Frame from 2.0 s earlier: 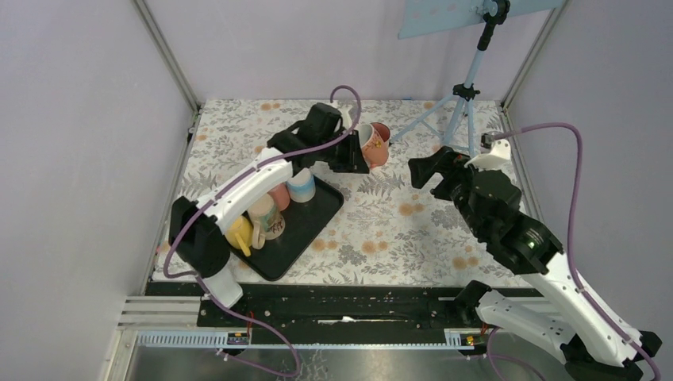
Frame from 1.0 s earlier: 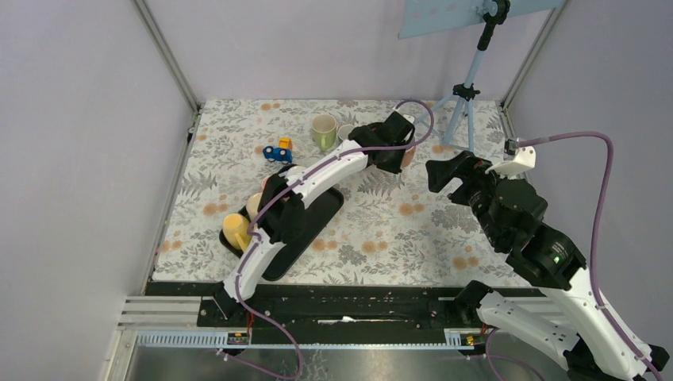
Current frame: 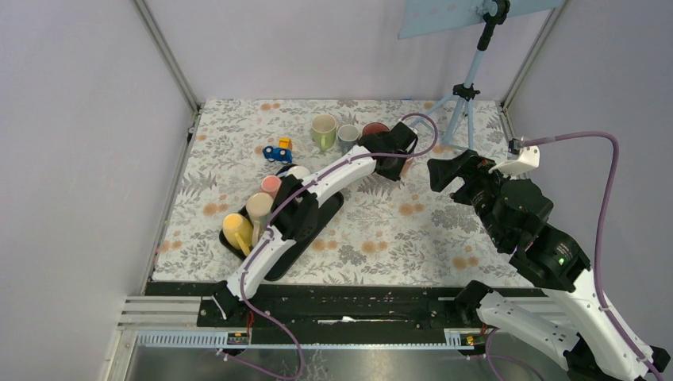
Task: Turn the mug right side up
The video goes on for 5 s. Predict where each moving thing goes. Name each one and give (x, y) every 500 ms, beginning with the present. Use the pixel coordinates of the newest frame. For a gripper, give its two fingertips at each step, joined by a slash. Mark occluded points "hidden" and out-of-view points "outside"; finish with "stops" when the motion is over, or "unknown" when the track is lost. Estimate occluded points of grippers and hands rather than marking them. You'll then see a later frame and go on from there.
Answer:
robot's left gripper: (390, 176)/(394, 178) (390, 177)/(394, 178) (391, 177)/(394, 178) (391, 177)/(394, 179) (390, 178)/(394, 179) (390, 177)/(394, 179) (392, 174)/(398, 176) (389, 169)/(401, 174) (386, 149)/(408, 157) (366, 146)/(395, 156) (315, 156)/(347, 159)
robot's right gripper: (429, 159)/(460, 167) (429, 160)/(460, 168) (430, 160)/(461, 168) (430, 160)/(461, 168) (430, 160)/(460, 168) (427, 160)/(458, 168) (426, 160)/(456, 168) (423, 161)/(454, 168) (422, 161)/(452, 168) (417, 162)/(447, 170) (389, 170)/(419, 174)

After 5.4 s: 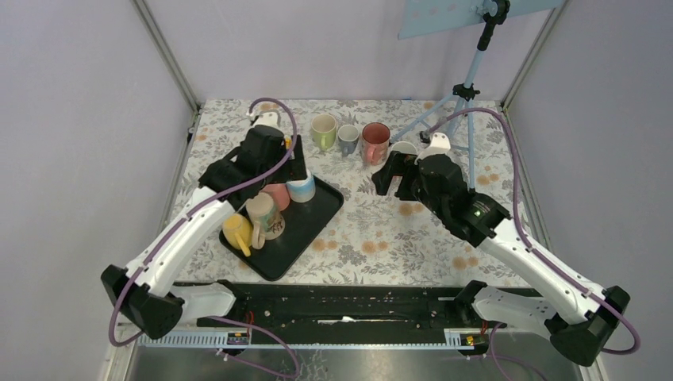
tall cream patterned mug: (264, 216) (264, 216) (264, 216) (270, 217) (278, 218) (285, 219) (292, 218) (297, 213) stops
robot's left gripper: (271, 170)/(304, 167) (241, 198)/(273, 188) (244, 210)/(275, 201) (248, 210)/(278, 202) (260, 212)/(289, 205) (273, 223)/(302, 218) (286, 227)/(315, 221) (303, 227)/(332, 221) (303, 222)/(332, 216) (287, 225)/(316, 216) (242, 194)/(270, 173)
robot's right gripper: (373, 176)/(403, 178) (366, 180)/(395, 181) (365, 184)/(394, 184) (367, 185)/(396, 185) (369, 186)/(397, 186) (369, 188)/(397, 188) (371, 192)/(399, 191) (372, 193)/(400, 192) (370, 195)/(398, 193) (360, 204)/(388, 199) (318, 224)/(343, 209)

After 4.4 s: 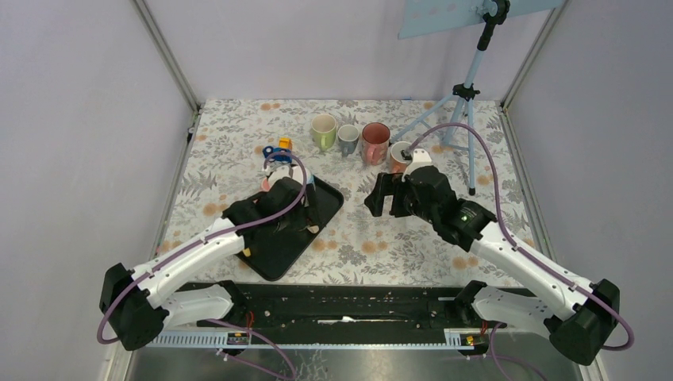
tall cream patterned mug: (299, 208) (297, 208) (296, 207) (296, 207) (296, 207) (296, 207) (299, 204) (302, 200) (305, 185) (307, 179) (312, 178)
robot's left gripper: (293, 223)/(322, 216) (256, 201)/(285, 184) (227, 191)/(255, 169) (226, 189)/(255, 168) (226, 189)/(255, 168) (231, 192)/(259, 172) (244, 192)/(271, 175) (263, 201)/(289, 187) (281, 216)/(303, 202) (299, 215)/(310, 198) (313, 209)/(317, 192)
robot's right gripper: (366, 200)/(393, 197) (327, 221)/(353, 208) (301, 227)/(322, 211) (300, 227)/(315, 215) (303, 224)/(312, 217) (305, 221)/(310, 217) (309, 216)/(315, 212) (308, 208)/(314, 206) (307, 196)/(312, 197) (307, 185)/(311, 188) (306, 182)/(309, 185)

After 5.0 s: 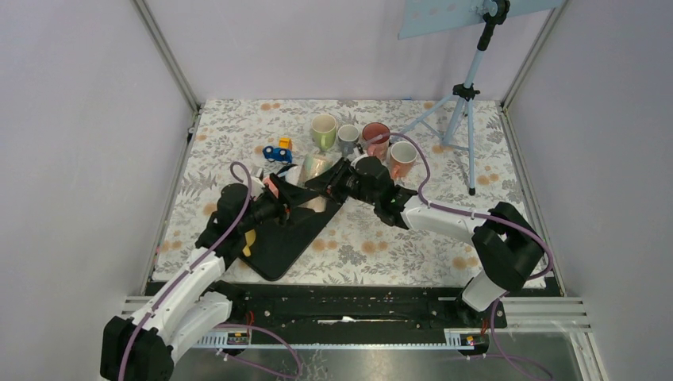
tall cream patterned mug: (313, 179) (312, 178) (310, 173) (313, 179) (316, 183) (317, 184) (320, 184) (323, 184) (329, 188) (334, 190) (342, 187)
robot's left gripper: (314, 209)/(317, 192) (311, 208)/(316, 194) (306, 197)/(322, 191) (300, 203)/(319, 200) (296, 204)/(316, 201) (300, 203)/(318, 202) (299, 196)/(313, 195) (308, 193)/(309, 193) (312, 195)/(313, 195) (320, 197)/(320, 197) (331, 189)/(331, 189)
robot's right gripper: (306, 182)/(309, 185) (307, 183)/(308, 185) (301, 173)/(303, 176) (299, 186)/(301, 188) (295, 171)/(298, 174) (297, 169)/(299, 172) (302, 162)/(304, 165) (303, 160)/(304, 163) (301, 156)/(311, 169) (310, 158)/(325, 173) (320, 159)/(339, 173)

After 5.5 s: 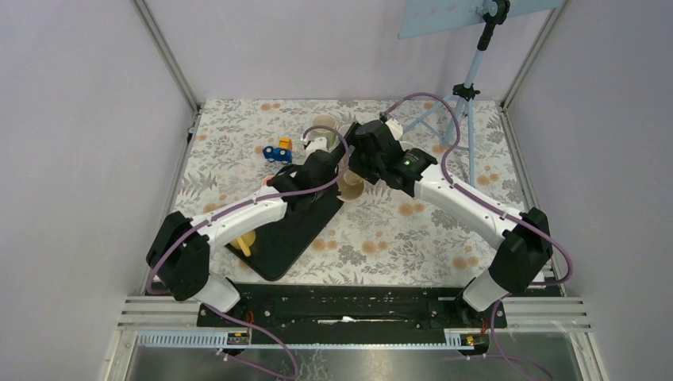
tall cream patterned mug: (350, 183) (351, 177) (351, 171) (351, 168) (351, 167) (351, 166) stops
robot's left gripper: (335, 186)/(336, 186) (337, 180)/(337, 180) (338, 172)/(339, 172) (337, 170)/(338, 170) (337, 173)/(337, 173) (337, 172)/(339, 172) (342, 162)/(348, 160) (328, 159)/(355, 150) (281, 178)/(311, 168) (241, 220)/(271, 204) (229, 248)/(257, 230)
robot's right gripper: (332, 154)/(356, 169) (338, 153)/(364, 167) (349, 148)/(377, 161) (352, 152)/(380, 163) (354, 151)/(383, 163) (354, 152)/(383, 163) (355, 153)/(383, 163) (353, 155)/(383, 164) (352, 166)/(382, 171) (358, 181)/(387, 184) (361, 186)/(390, 189)

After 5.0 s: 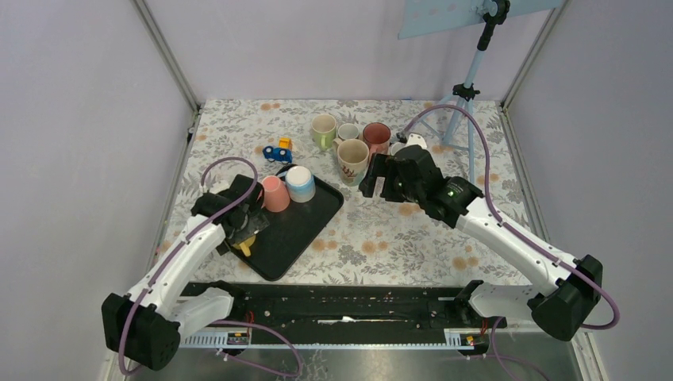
yellow mug: (239, 232) (239, 232) (240, 230) (242, 228) (242, 227) (241, 224) (251, 220) (262, 215) (281, 200) (298, 187) (310, 180)
robot's left gripper: (229, 247)/(257, 229) (236, 242)/(262, 224) (247, 247)/(271, 230) (247, 240)/(259, 231) (245, 241)/(254, 234) (248, 237)/(252, 234) (252, 234)/(255, 231) (266, 229)/(269, 226) (285, 215)/(287, 212) (303, 199)/(305, 196) (311, 194)/(313, 191)
robot's right gripper: (361, 185)/(390, 189) (362, 186)/(391, 190) (362, 186)/(391, 189) (362, 188)/(391, 191) (362, 190)/(391, 193) (361, 190)/(390, 193) (357, 190)/(385, 194) (343, 196)/(368, 201) (328, 199)/(344, 208) (319, 195)/(325, 205) (318, 195)/(321, 206)

